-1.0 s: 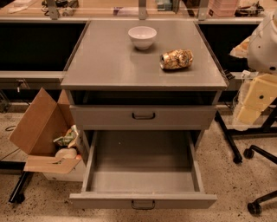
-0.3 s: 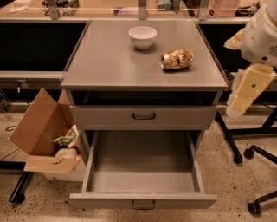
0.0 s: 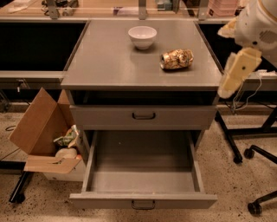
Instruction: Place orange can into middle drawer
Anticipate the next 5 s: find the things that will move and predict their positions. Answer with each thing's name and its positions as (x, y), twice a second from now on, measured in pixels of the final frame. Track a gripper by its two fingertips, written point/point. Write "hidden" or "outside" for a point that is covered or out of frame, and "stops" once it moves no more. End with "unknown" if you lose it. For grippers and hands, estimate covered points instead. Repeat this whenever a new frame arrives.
orange can: (177, 59) (177, 59) (177, 59) (177, 59) (177, 59) (177, 59) (177, 59) (176, 59) (174, 59) (170, 62) (167, 68)
robot gripper: (223, 95)/(219, 33) (208, 76)/(208, 25) (203, 70)/(205, 22) (192, 71)/(199, 26) (182, 72)/(193, 32) (179, 71)/(191, 32) (176, 71)/(188, 38) (173, 70)/(182, 45) (173, 69)/(177, 52) (172, 71)/(175, 54) (171, 75)/(174, 59)

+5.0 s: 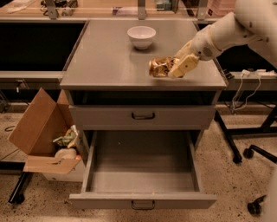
orange can: (167, 68) (164, 77) (161, 86) (164, 105) (168, 134) (168, 138) (165, 150) (158, 159) (150, 166) (147, 170) (144, 172)
robot gripper: (171, 75)/(174, 59) (169, 85)/(171, 68) (166, 94)/(168, 78) (169, 114)/(171, 96) (173, 143)/(174, 126) (172, 146)/(174, 130) (169, 157)/(171, 142) (161, 166)/(164, 151) (153, 172)/(156, 159) (149, 176)/(153, 163) (146, 179)/(150, 165)

